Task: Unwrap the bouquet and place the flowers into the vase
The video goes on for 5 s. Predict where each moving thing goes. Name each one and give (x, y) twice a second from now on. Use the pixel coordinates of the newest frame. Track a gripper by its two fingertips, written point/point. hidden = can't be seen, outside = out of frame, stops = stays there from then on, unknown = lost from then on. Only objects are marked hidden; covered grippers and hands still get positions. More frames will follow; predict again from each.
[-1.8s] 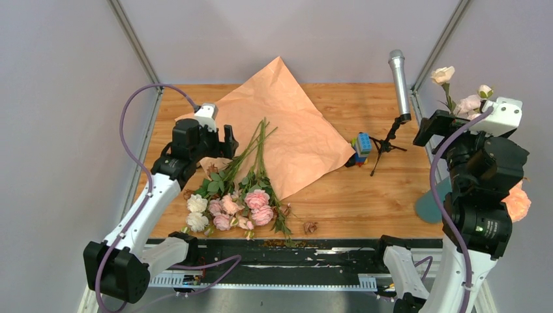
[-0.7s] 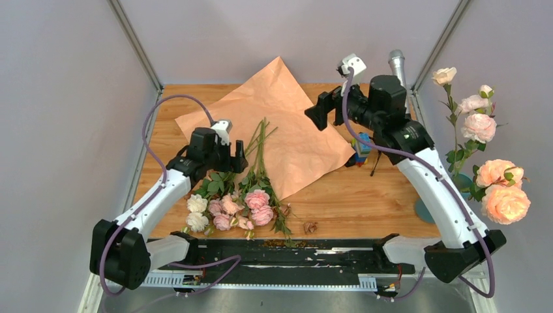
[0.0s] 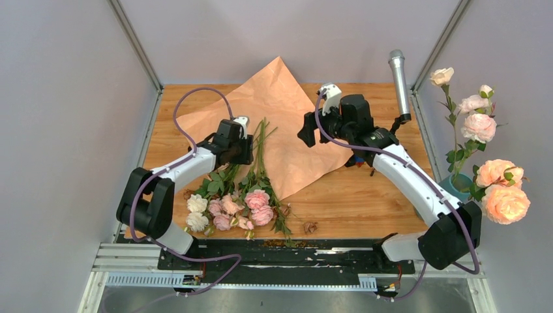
white rose stem: (218, 189) (218, 189) (218, 189) (218, 190) (219, 188) (220, 183) (225, 176) (232, 175) (238, 172) (244, 164) (247, 165)
robot's left gripper: (242, 158)/(253, 159) (243, 155)/(251, 157) (242, 158)/(247, 159) (242, 158)/(244, 159) (242, 154)/(242, 154) (235, 145)/(235, 145) (238, 129)/(238, 129) (247, 129)/(247, 129) (244, 130)/(256, 135) (245, 157)/(260, 164) (252, 168)/(252, 168)
robot's right gripper: (298, 135)/(316, 125) (297, 137)/(314, 128) (297, 138)/(314, 129) (297, 139)/(313, 130) (297, 139)/(313, 130) (291, 137)/(307, 127) (269, 119)/(282, 112) (248, 110)/(256, 108) (248, 105)/(249, 105) (264, 91)/(264, 91) (272, 90)/(274, 90)

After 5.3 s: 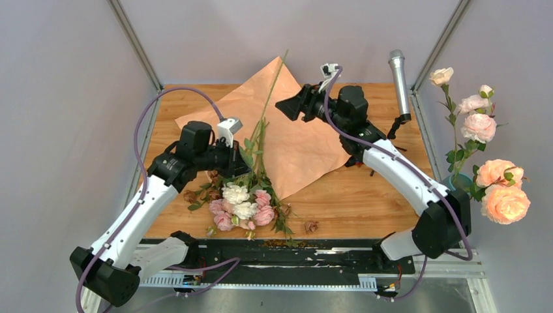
white rose stem: (247, 169) (251, 180) (251, 190) (251, 194) (242, 190) (245, 167) (302, 102) (398, 44) (479, 39) (519, 43) (518, 52)
robot's left gripper: (251, 170)/(251, 170) (257, 183)/(257, 183) (256, 195)/(256, 195) (256, 198)/(256, 198) (254, 190)/(259, 192) (243, 140)/(261, 150) (195, 107)/(222, 108) (191, 128)/(218, 130) (187, 134)/(214, 135) (185, 135)/(212, 138) (187, 137)/(213, 140)
robot's right gripper: (277, 103)/(288, 101) (274, 152)/(280, 128) (264, 181)/(263, 154) (257, 184)/(255, 166) (260, 180)/(259, 179) (267, 163)/(267, 162) (319, 126)/(320, 125) (401, 81)/(403, 81) (474, 66)/(476, 67) (514, 73)/(517, 74) (514, 79)/(516, 79)

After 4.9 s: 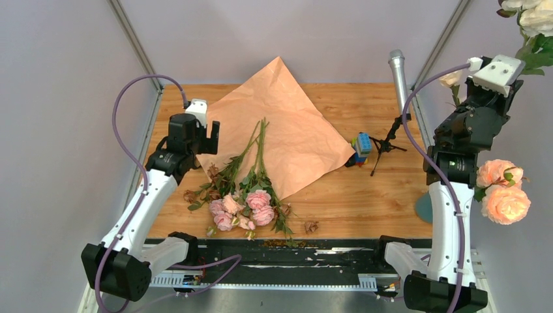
white rose stem: (522, 51) (510, 54) (508, 68) (506, 83) (504, 98) (492, 105) (476, 108) (466, 114) (462, 119) (461, 122) (461, 124)
robot's left gripper: (186, 136)/(213, 139) (186, 136)/(213, 140) (186, 136)/(213, 139) (188, 136)/(214, 140) (190, 136)/(216, 140) (189, 135)/(216, 139) (190, 135)/(216, 139) (190, 135)/(216, 139) (193, 135)/(219, 139) (209, 142)/(233, 145) (225, 156)/(245, 157)
robot's right gripper: (519, 78)/(521, 79) (504, 88)/(506, 89) (496, 102)/(498, 103) (492, 119)/(494, 120) (494, 133)/(498, 135) (476, 126)/(499, 141) (468, 111)/(504, 129) (469, 106)/(508, 124) (463, 95)/(512, 107) (407, 75)/(450, 61) (327, 89)/(351, 71)

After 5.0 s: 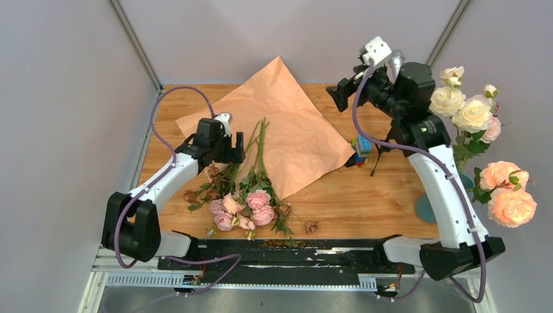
brown rose stem: (219, 176) (219, 176) (220, 176) (221, 173) (216, 169) (219, 169) (232, 166) (237, 168) (237, 173) (239, 168) (243, 142)
robot's left gripper: (224, 155)/(245, 157) (232, 159)/(243, 160) (234, 162)/(238, 162) (237, 160)/(237, 160) (232, 156)/(232, 156) (231, 150)/(231, 150) (248, 151)/(248, 151) (255, 159)/(255, 159) (255, 162)/(255, 162) (252, 159)/(257, 162) (225, 122)/(249, 134)
robot's right gripper: (328, 88)/(353, 69) (313, 123)/(332, 111) (311, 121)/(329, 109) (311, 121)/(329, 109) (310, 122)/(328, 109) (300, 128)/(313, 112) (269, 168)/(271, 141) (261, 170)/(262, 149) (260, 166)/(260, 153) (261, 157)/(261, 157) (268, 158)/(269, 157)

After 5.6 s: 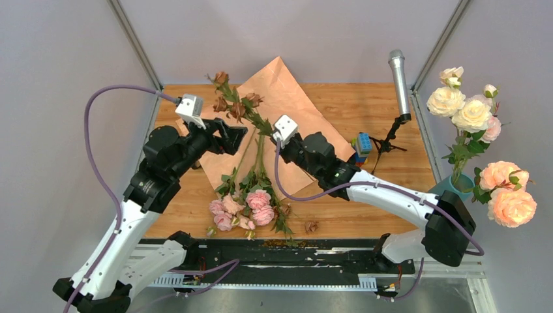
white rose stem: (461, 124) (461, 124) (461, 124) (461, 124) (461, 124) (461, 124) (461, 124) (461, 124) (461, 124) (461, 124) (475, 127)
brown rose stem: (248, 112) (241, 104) (235, 97) (237, 97) (242, 100) (243, 100) (244, 99) (256, 97) (296, 87) (341, 76) (435, 73)
robot's left gripper: (224, 121)/(247, 127) (249, 122)/(264, 127) (261, 123)/(263, 124) (260, 125)/(260, 125) (265, 133)/(265, 133) (267, 135)/(267, 135) (268, 136)/(268, 136) (269, 137)/(269, 137) (258, 136)/(274, 145) (211, 128)/(234, 132) (202, 140)/(226, 143)
robot's right gripper: (271, 138)/(271, 138) (260, 132)/(261, 131) (254, 137)/(255, 137) (262, 140)/(271, 126) (260, 121)/(270, 110) (250, 125)/(261, 115) (244, 124)/(254, 116) (245, 119)/(249, 116) (261, 114)/(262, 113) (346, 91)/(347, 91) (433, 96)/(435, 96)

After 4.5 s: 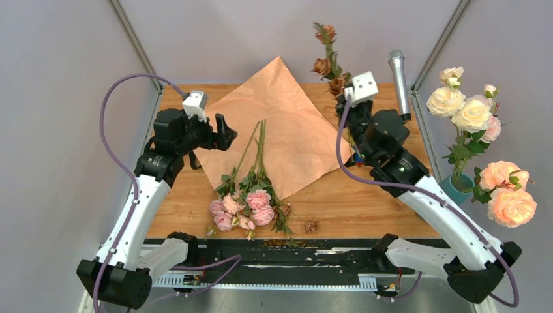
white rose stem: (461, 124) (474, 126) (489, 130) (494, 130) (496, 129) (497, 128) (497, 128) (497, 130) (495, 132) (492, 130) (479, 120)
brown rose stem: (334, 78) (429, 73) (477, 74) (485, 74) (486, 75) (489, 77) (494, 78) (500, 77) (508, 76) (501, 84) (499, 104)
peach peony stem: (503, 193) (503, 193) (516, 192) (518, 192) (519, 192) (520, 191) (521, 190) (523, 190) (524, 190) (523, 189) (520, 191)
pale pink rose stem: (473, 129) (475, 128) (486, 127) (490, 126) (493, 126) (495, 126) (496, 127) (495, 128) (493, 128) (499, 125) (501, 122)
robot's left gripper: (215, 128)/(237, 133) (202, 139)/(226, 142) (201, 140)/(225, 144) (201, 141)/(225, 145) stops
robot's right gripper: (337, 92)/(338, 92) (428, 95)/(429, 95) (469, 100)/(471, 100) (468, 92)/(469, 92) (487, 98)/(488, 98) (476, 98)/(477, 98) (479, 100)/(480, 100) (486, 99)/(488, 100) (493, 102)/(495, 102) (490, 107)/(492, 108) (485, 129)/(486, 129)

